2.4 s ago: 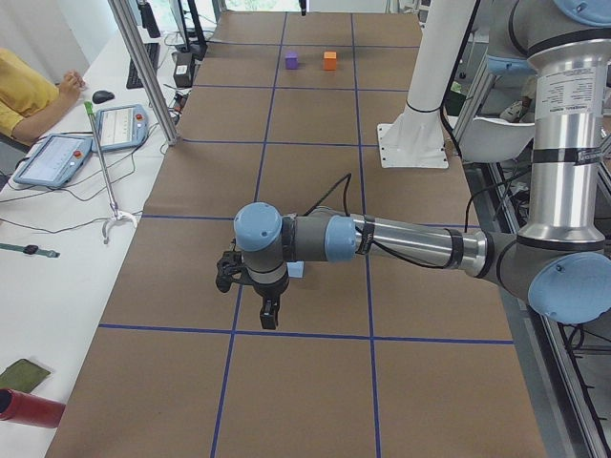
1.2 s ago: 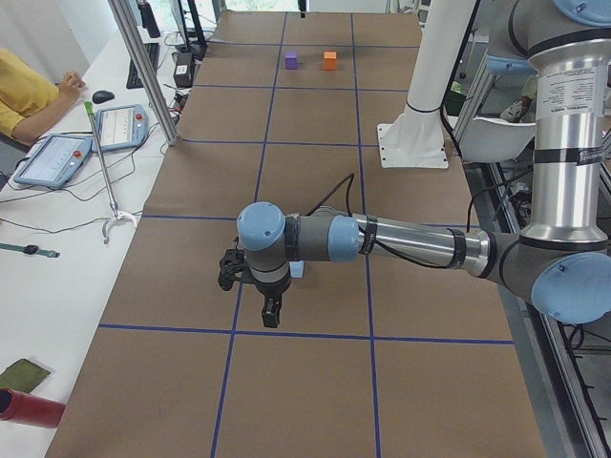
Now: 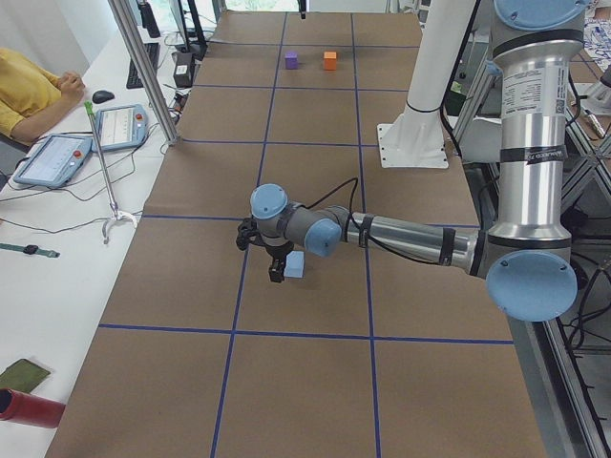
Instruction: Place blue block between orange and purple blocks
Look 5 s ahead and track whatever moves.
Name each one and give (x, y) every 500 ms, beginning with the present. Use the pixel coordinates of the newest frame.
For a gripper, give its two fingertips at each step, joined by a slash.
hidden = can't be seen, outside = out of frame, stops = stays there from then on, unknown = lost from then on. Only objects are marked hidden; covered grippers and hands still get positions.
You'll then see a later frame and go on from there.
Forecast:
light blue block: (294, 264) (294, 264) (294, 264) (294, 264) (293, 259) (290, 249) (293, 218) (301, 173) (308, 128) (311, 113) (311, 116)
robot's left gripper: (281, 279)/(289, 252) (290, 270)/(296, 246) (296, 276)/(301, 252) (299, 273)/(303, 250) (295, 276)/(299, 253) (292, 269)/(296, 253) (282, 219)/(284, 204) (301, 159)/(301, 147) (314, 125)/(314, 116) stops

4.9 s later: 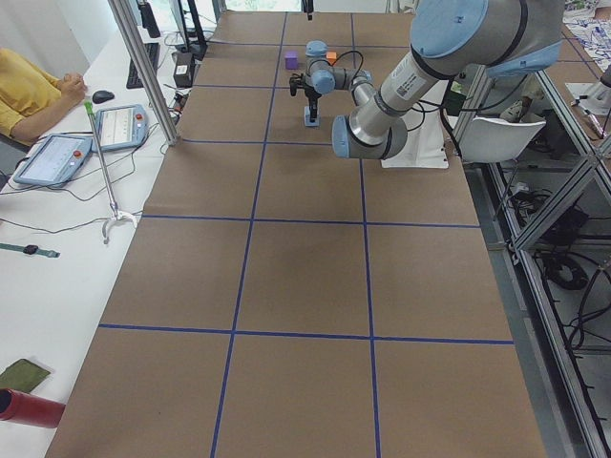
light blue block: (311, 116) (311, 116) hidden hidden hidden hidden hidden hidden hidden hidden (307, 63)
robot's left gripper: (313, 122)/(312, 113) (310, 118)/(310, 104) (305, 122)/(304, 105) (292, 161)/(294, 143) (285, 178)/(289, 160) stops
robot's right gripper: (311, 19)/(307, 12) (304, 17)/(298, 10) (291, 22)/(288, 16) (291, 60)/(292, 52) (306, 94)/(309, 86) (308, 107)/(309, 96) (312, 115)/(310, 102) (313, 119)/(310, 106) (311, 123)/(308, 111) (309, 119)/(307, 111) (305, 80)/(305, 73)

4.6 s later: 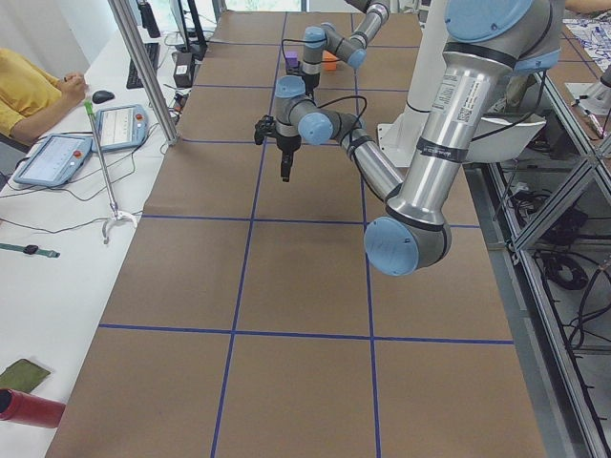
robot's right gripper: (308, 114)/(307, 107) (305, 73)/(306, 67) (305, 56)/(306, 49) (309, 57)/(310, 50) (310, 59)/(310, 53) (307, 62)/(308, 56) (306, 65)/(307, 59) (307, 67)/(307, 61) (308, 67)/(308, 59) (309, 63)/(310, 53) (308, 43)/(309, 35)

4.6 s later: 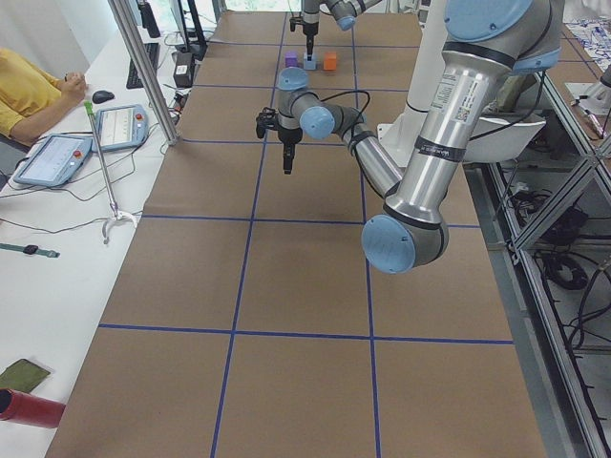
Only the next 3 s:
robot's left gripper: (288, 174)/(290, 155) (285, 174)/(289, 155) (273, 206)/(282, 185) (248, 277)/(262, 250) (249, 318)/(262, 286) (260, 329)/(272, 296) (262, 332)/(273, 298)
robot's right gripper: (310, 60)/(310, 51) (306, 39)/(308, 31) (305, 23)/(305, 16) (302, 18)/(302, 10) stops

